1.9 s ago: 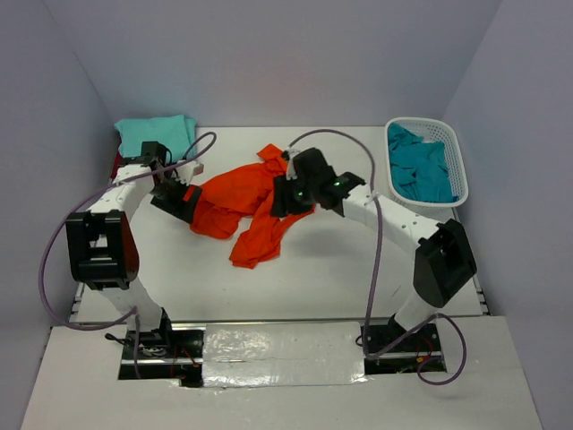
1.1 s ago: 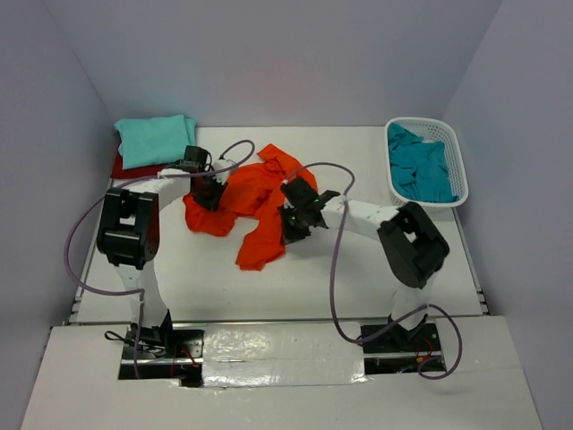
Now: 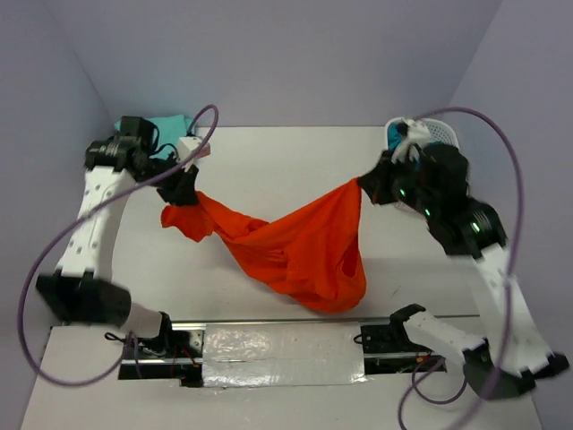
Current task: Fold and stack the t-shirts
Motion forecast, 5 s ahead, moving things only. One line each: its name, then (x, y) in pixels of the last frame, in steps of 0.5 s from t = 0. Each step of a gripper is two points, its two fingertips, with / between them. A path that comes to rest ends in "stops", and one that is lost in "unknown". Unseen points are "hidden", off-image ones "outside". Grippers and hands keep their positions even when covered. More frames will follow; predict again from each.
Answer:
orange t-shirt: (291, 249) (289, 251) (288, 252) (288, 252) (286, 249) (277, 230) (262, 143) (260, 165) (272, 218) (278, 233) (278, 233)
robot's left gripper: (196, 199)/(198, 202) (188, 190)/(200, 192) (209, 232)/(219, 243) (238, 233)/(245, 247) (246, 233)/(247, 235) (217, 159)/(217, 159) (126, 81)/(126, 81) (102, 60)/(102, 60) (195, 143)/(205, 145) (233, 196)/(238, 212) (229, 229)/(233, 243)
robot's right gripper: (358, 178)/(358, 178) (323, 179)/(337, 182) (322, 221)/(331, 222) (324, 245)/(337, 246) (326, 252)/(328, 253) (335, 193)/(335, 193) (388, 70)/(388, 70) (395, 102)/(395, 102) (349, 168)/(349, 168) (347, 174)/(347, 174) (348, 180)/(348, 180)

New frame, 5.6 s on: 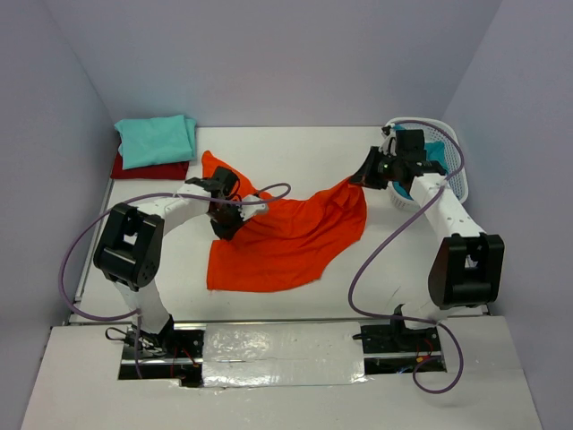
orange t-shirt: (278, 233) (268, 163) (258, 93) (278, 189) (272, 225) (268, 214) (266, 204) (266, 204) (266, 204) (261, 220) (254, 242)
robot's left gripper: (231, 239)/(231, 239) (218, 142)/(218, 142) (143, 51)/(143, 51) (164, 203)/(164, 203) (161, 277)/(161, 277) (168, 230)/(168, 230) (165, 221)/(165, 221) (144, 214)/(158, 215) (166, 239)/(177, 239) (157, 242)/(157, 242) (132, 277)/(153, 284)
robot's right gripper: (351, 181)/(351, 181) (361, 113)/(361, 113) (380, 62)/(380, 62) (353, 241)/(353, 241) (343, 289)/(343, 289) (335, 222)/(335, 222) (336, 198)/(337, 198) (341, 193)/(359, 200) (339, 240)/(352, 247) (354, 252)/(354, 252) (344, 299)/(354, 305)

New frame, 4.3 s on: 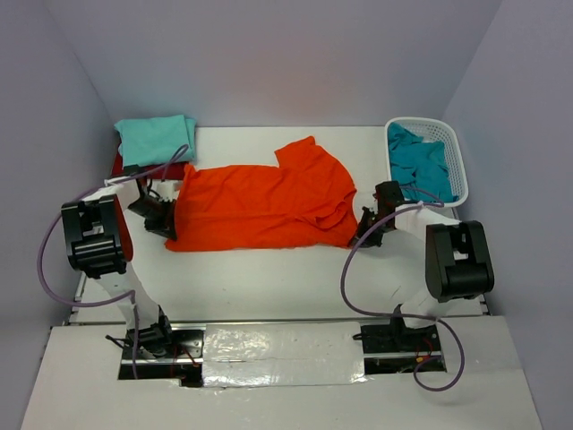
orange t-shirt: (266, 204) (255, 237) (254, 245) stops
robot's left gripper: (175, 239)/(175, 239) (149, 268)/(149, 268) (128, 215)/(149, 225) (292, 257)/(291, 273) (307, 272)/(307, 278) (294, 256)/(294, 256) (281, 244)/(282, 245) (265, 235)/(275, 245) (146, 191)/(169, 199) (141, 282)/(153, 285) (143, 287)/(144, 287)
robot's right gripper: (350, 245)/(350, 245) (348, 284)/(348, 284) (350, 277)/(359, 281) (332, 251)/(342, 254) (331, 259)/(339, 261) (334, 245)/(334, 245) (326, 232)/(336, 235) (340, 241)/(357, 247) (342, 285)/(357, 295) (346, 291)/(346, 291) (357, 291)/(357, 291)

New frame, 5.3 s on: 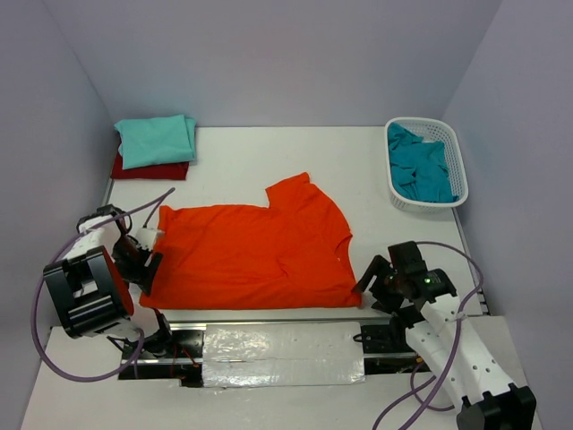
orange t-shirt: (256, 251) (256, 251) (256, 251) (256, 251) (252, 259) (252, 273) stops
robot's left gripper: (128, 288)/(149, 294) (116, 201)/(136, 202) (157, 202)/(175, 201) (166, 209)/(176, 208) (164, 209)/(164, 209) (157, 251)/(157, 251) (155, 254)/(155, 254) (136, 256)/(154, 268) (119, 242)/(143, 255) (119, 244)/(143, 255) (120, 223)/(145, 234)
robot's right gripper: (353, 290)/(372, 305) (318, 177)/(344, 185) (292, 175)/(311, 180) (299, 187)/(299, 187) (320, 208)/(320, 208) (327, 262)/(327, 262) (323, 264)/(325, 264) (321, 266)/(334, 266) (288, 247)/(302, 246) (289, 254)/(289, 254) (280, 281)/(282, 280)

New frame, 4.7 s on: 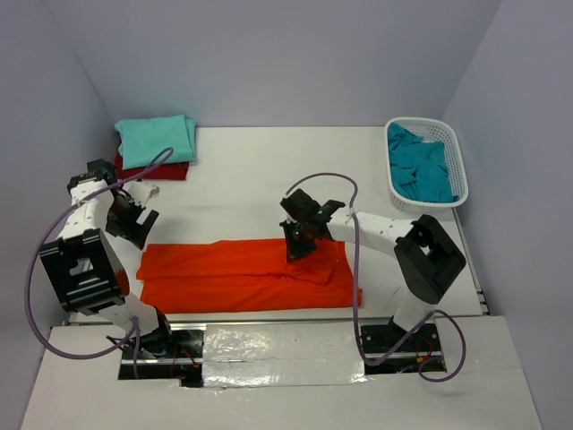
orange t-shirt: (252, 275) (252, 275) (252, 275) (252, 275) (253, 275) (252, 251) (251, 235) (249, 234) (250, 224) (259, 205) (259, 205)
robot's left gripper: (118, 235)/(142, 247) (140, 212)/(162, 227) (214, 206)/(217, 211) (138, 209)/(161, 218) (155, 246)/(155, 246) (148, 243)/(148, 243) (144, 242)/(150, 243) (134, 231)/(141, 232) (130, 219)/(141, 221) (135, 217)/(147, 219) (128, 218)/(143, 221)
robot's right gripper: (288, 260)/(288, 260) (280, 305)/(286, 301) (308, 267)/(308, 267) (316, 237)/(338, 242) (339, 239)/(340, 240) (328, 196)/(328, 196) (325, 160)/(350, 167) (339, 223)/(355, 232) (321, 160)/(328, 163) (322, 143)/(343, 156) (264, 277)/(282, 285)

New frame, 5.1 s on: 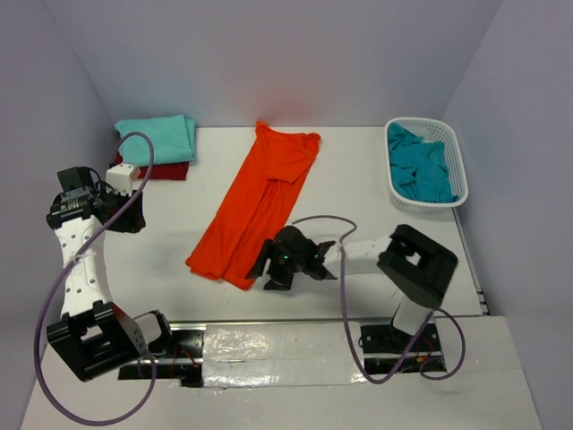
orange t-shirt: (259, 205) (259, 204) (265, 215) (272, 226) (274, 229) (275, 224) (274, 211) (274, 199) stops
robot's left gripper: (130, 220)/(145, 223) (130, 218)/(145, 222) (230, 206)/(233, 224) (232, 307)/(214, 321) (239, 299)/(239, 299) (247, 298)/(247, 298) (252, 226)/(252, 226) (253, 198)/(253, 198) (243, 164)/(252, 175) (230, 183)/(234, 200) (247, 229)/(242, 250)
robot's right gripper: (247, 276)/(264, 286) (244, 279)/(244, 279) (281, 309)/(286, 312) (284, 314)/(296, 319) (287, 317)/(290, 318) (304, 299)/(304, 299) (309, 231)/(309, 231) (303, 195)/(303, 195) (315, 180)/(320, 182) (297, 209)/(309, 212) (299, 239)/(310, 243)

